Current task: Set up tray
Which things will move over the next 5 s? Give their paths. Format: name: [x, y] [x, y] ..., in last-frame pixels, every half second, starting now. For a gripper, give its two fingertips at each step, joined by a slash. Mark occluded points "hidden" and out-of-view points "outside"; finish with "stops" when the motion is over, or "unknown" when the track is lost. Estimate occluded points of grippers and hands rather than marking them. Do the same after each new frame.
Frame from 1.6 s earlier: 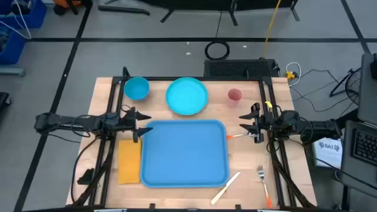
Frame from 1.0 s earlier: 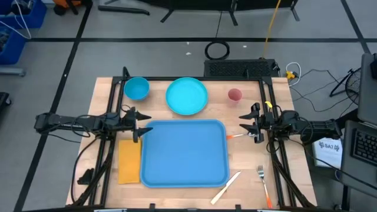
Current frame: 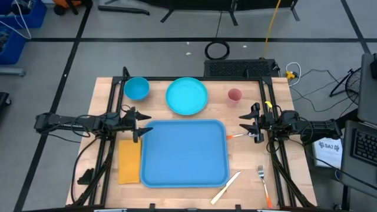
robot's left gripper: [152, 118]/[153, 128] [152, 118]/[153, 128] [152, 118]/[153, 128] [152, 118]/[153, 128] [152, 118]/[153, 128] [149, 108]/[152, 119] [145, 102]/[150, 111] [143, 100]/[149, 108] [145, 102]/[150, 111] stops
robot's right gripper: [238, 126]/[238, 119] [238, 126]/[238, 119] [238, 126]/[238, 119] [238, 126]/[238, 119] [238, 126]/[238, 119] [238, 126]/[238, 119] [240, 124]/[240, 118] [241, 124]/[240, 117] [248, 93]/[252, 89] [248, 77]/[253, 74] [242, 86]/[247, 84]

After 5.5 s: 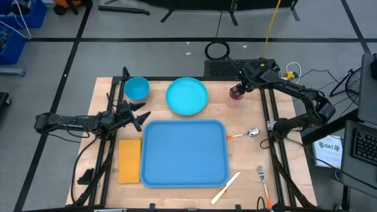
pink cup: [234, 98] [234, 98] [234, 98] [229, 96] [217, 107] [213, 119] [214, 128] stops
robot's right gripper: [239, 88]/[243, 86] [236, 92]/[241, 90] [236, 96]/[240, 94] [234, 90]/[234, 90] [219, 97]/[219, 97] [213, 117]/[213, 117] [215, 124]/[215, 124] [215, 122]/[215, 122] stops

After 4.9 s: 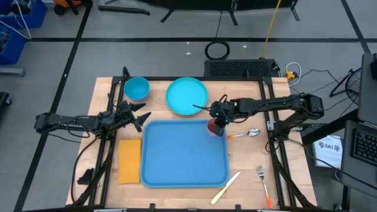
robot's right gripper: [215, 122]/[216, 121] [215, 122]/[216, 121] [214, 120]/[215, 119] [214, 119]/[215, 117] [198, 104]/[199, 103] [207, 90]/[209, 89] [203, 94]/[207, 91] [205, 92]/[209, 89] [204, 96]/[208, 93] [205, 92]/[205, 92] [201, 93]/[201, 93]

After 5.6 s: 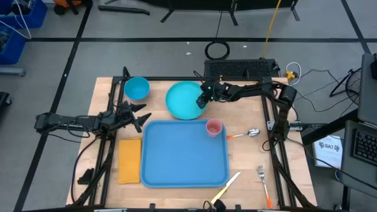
pink cup: [214, 128] [214, 128] [214, 128] [214, 130] [217, 139] hidden [217, 139] stops
turquoise plate: [186, 100] [186, 100] [186, 100] [187, 102] [187, 115] [191, 155] [193, 175] [196, 174] stops
blue tray: [184, 154] [184, 154] [184, 154] [184, 156] [184, 166] stops
knife with cream handle: [226, 188] [226, 188] [226, 188] [227, 189] [232, 193] stops
robot's right gripper: [199, 97]/[202, 94] [203, 91]/[207, 87] [205, 95]/[209, 92] [206, 95]/[206, 95] [196, 88]/[196, 88] [193, 121]/[193, 121] [196, 148]/[196, 148] [202, 148]/[202, 148] [199, 150]/[199, 147] [195, 158]/[195, 153] [210, 168]/[210, 168]

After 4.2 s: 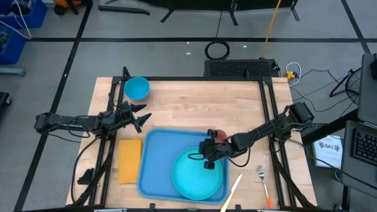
pink cup: [219, 138] [219, 138] [219, 138] [219, 138] [219, 138] [219, 138] [219, 135] [217, 129] stops
turquoise plate: [197, 174] [197, 174] [197, 174] [200, 180] [201, 180] [200, 175] [201, 171] [202, 165] stops
blue tray: [184, 166] [184, 166] [184, 166] [184, 166] [184, 166] [184, 166] [185, 162] [186, 158] stops
robot's left gripper: [147, 105]/[151, 113] [147, 105]/[151, 113] [147, 105]/[151, 113] [147, 105]/[151, 113] [147, 105]/[151, 113] [147, 105]/[151, 114] [147, 105]/[152, 114] [147, 105]/[152, 114] [147, 106]/[151, 113] [130, 98]/[138, 101] [120, 99]/[130, 98]
robot's right gripper: [199, 151]/[199, 146] [200, 160]/[200, 159] [216, 172]/[216, 172] [222, 168]/[222, 168] [222, 164]/[222, 164] [224, 156]/[224, 156] [227, 150]/[227, 150] [224, 141]/[224, 141] [222, 135]/[222, 135] [222, 121]/[223, 120] [242, 111]/[245, 103]

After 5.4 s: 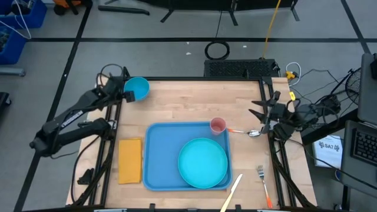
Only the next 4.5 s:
small blue bowl: [137, 89] [137, 89] [137, 89] [141, 96] [159, 121] [178, 151] [194, 158] [199, 159] [201, 160] [203, 161]
robot's left gripper: [120, 97]/[131, 96] [120, 99]/[130, 97] [124, 95]/[132, 93] [129, 96]/[130, 96] [151, 110]/[151, 110] [176, 137]/[176, 137] [192, 143]/[192, 143] [194, 144]/[195, 145] [196, 145]/[196, 145] [197, 147]/[197, 148]
robot's right gripper: [249, 109]/[252, 102] [255, 110]/[256, 102] [254, 111]/[256, 103] [256, 110]/[257, 102] stops

